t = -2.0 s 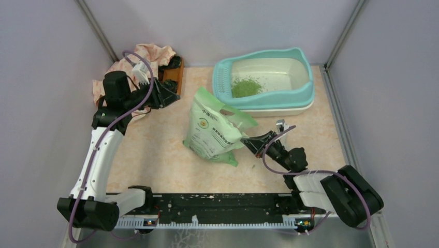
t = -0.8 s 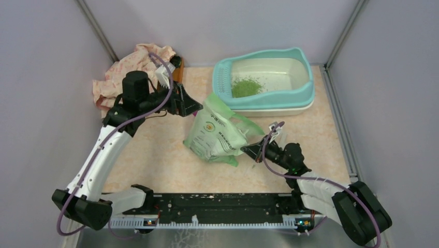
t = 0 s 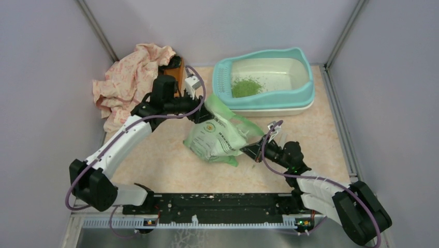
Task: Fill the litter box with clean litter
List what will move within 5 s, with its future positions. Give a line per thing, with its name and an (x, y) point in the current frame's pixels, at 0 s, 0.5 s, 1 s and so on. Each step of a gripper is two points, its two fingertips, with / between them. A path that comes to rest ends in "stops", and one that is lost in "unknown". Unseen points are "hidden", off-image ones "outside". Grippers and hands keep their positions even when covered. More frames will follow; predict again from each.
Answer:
light green litter bag: (218, 132) (219, 131) (216, 130) (215, 130) (213, 131) (213, 131) (216, 137) (217, 140) stops
robot's left gripper: (208, 110)/(214, 116) (209, 110)/(209, 110) (201, 111)/(201, 111) (200, 111)/(200, 111) (200, 111)/(200, 111) (182, 97)/(195, 100) (181, 117)/(194, 118) (180, 125)/(192, 122) (189, 123)/(196, 127) (201, 131)/(204, 133) (202, 127)/(202, 127)
robot's right gripper: (241, 147)/(241, 147) (242, 148)/(242, 148) (243, 143)/(253, 135) (224, 136)/(236, 118) (220, 127)/(220, 126) (218, 130)/(219, 130) (215, 134)/(215, 134) (218, 138)/(218, 138) (218, 141)/(218, 141) stops

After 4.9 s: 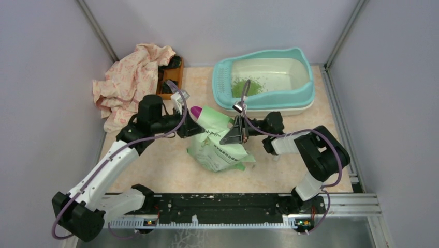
light green litter bag: (217, 140) (214, 141) (211, 142) (210, 142) (211, 142) (213, 146) (214, 149) (215, 152) (203, 143) (196, 138) (195, 136)
robot's left gripper: (204, 128)/(204, 128) (196, 127)/(196, 127) (184, 116)/(188, 117) (186, 132)/(197, 127) (194, 154)/(209, 146) (192, 155)/(208, 143) (195, 159)/(211, 147) (207, 153)/(208, 153) (194, 144)/(194, 144) (188, 136)/(188, 136) (188, 135)/(188, 135)
robot's right gripper: (220, 142)/(220, 142) (217, 149)/(217, 149) (213, 152)/(213, 152) (210, 147)/(210, 147) (209, 146)/(209, 146) (211, 156)/(211, 156) (211, 158)/(211, 158) (210, 161)/(210, 161) (218, 148)/(217, 148) (206, 153)/(211, 141) (203, 150)/(207, 136)

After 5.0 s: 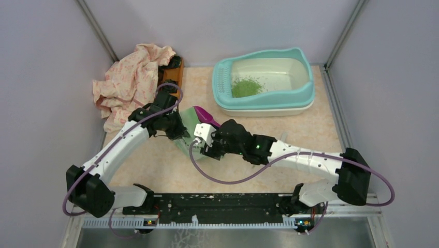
robot's left gripper: (188, 135)/(188, 135) (189, 134)/(189, 134) (187, 134)/(187, 134) (187, 135)/(187, 135) (186, 134)/(186, 134) (186, 134)/(186, 134) (185, 134)/(185, 134) (181, 136)/(181, 136) stops
robot's right gripper: (204, 150)/(208, 136) (192, 159)/(193, 144) (191, 152)/(193, 139) (200, 139)/(205, 125) (209, 137)/(212, 128) (207, 139)/(208, 135) (202, 140)/(202, 140) (208, 154)/(208, 154) (200, 144)/(201, 143) (205, 159)/(211, 146) (191, 156)/(196, 139)

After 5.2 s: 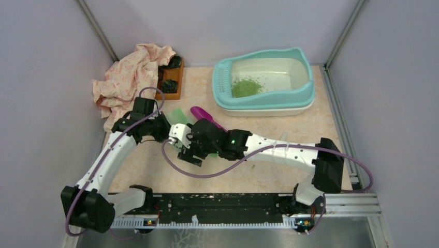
white bag clip: (281, 146) (281, 146) (281, 146) (281, 146) (281, 146) (281, 146) (281, 146) (281, 146) (281, 146) (274, 139) (255, 125)
robot's left gripper: (179, 135)/(179, 135) (178, 134)/(179, 134) (180, 125)/(184, 121) (181, 125)/(181, 125) (176, 132)/(176, 132) (178, 131)/(178, 131) (179, 130)/(179, 130) (178, 130)/(180, 130) (179, 130)/(179, 130) (179, 130)/(180, 130) (179, 130)/(183, 128)
robot's right gripper: (187, 159)/(191, 141) (190, 144)/(190, 144) (196, 139)/(196, 139) (199, 139)/(199, 139) (212, 143)/(212, 142) (266, 139)/(275, 141) (281, 146)/(292, 153) (281, 142)/(288, 147) (282, 146)/(287, 151) (283, 143)/(283, 143) (281, 133)/(281, 133)

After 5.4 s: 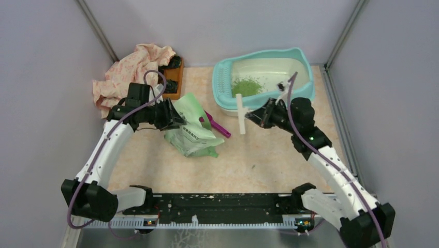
light green litter bag: (193, 129) (195, 123) stops
white bag clip: (241, 114) (210, 114) (197, 125) (201, 141) (206, 157) hidden hidden hidden hidden hidden hidden
robot's left gripper: (179, 126)/(186, 122) (182, 118)/(189, 116) (187, 114)/(192, 112) (189, 112)/(190, 111) (190, 112)/(191, 112) (187, 116)/(191, 116) (177, 122)/(189, 118) (164, 128)/(177, 119) stops
robot's right gripper: (246, 115)/(247, 115) (214, 112)/(214, 112) (200, 122)/(200, 122) (197, 124)/(198, 124) (202, 122)/(204, 121) (213, 148)/(217, 146) (215, 181)/(219, 174) (212, 189)/(215, 181) (207, 194)/(209, 187) (210, 188)/(211, 185) (215, 176)/(216, 176)

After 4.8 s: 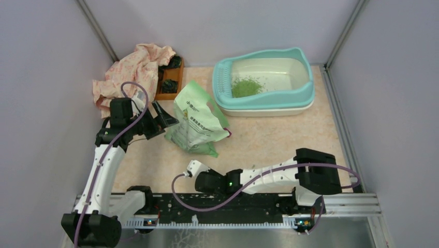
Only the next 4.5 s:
white bag clip: hidden (221, 174) (210, 154) (199, 135) (189, 134) (190, 148) (196, 169) stops
robot's left gripper: (165, 130)/(177, 121) (167, 128)/(179, 120) (181, 124)/(184, 122) (182, 123)/(182, 127) (182, 122)/(181, 126) (182, 122)/(182, 123) (182, 121)/(182, 122) (178, 116)/(183, 115) (159, 133)/(171, 122) (150, 135)/(162, 123)
robot's right gripper: (211, 179)/(211, 179) (219, 170)/(219, 170) (219, 146)/(219, 146) (205, 129)/(205, 129) (193, 127)/(194, 127) (191, 127)/(191, 127) (198, 124)/(200, 122) (208, 161)/(212, 157) (201, 174)/(203, 169) (191, 167)/(192, 161)

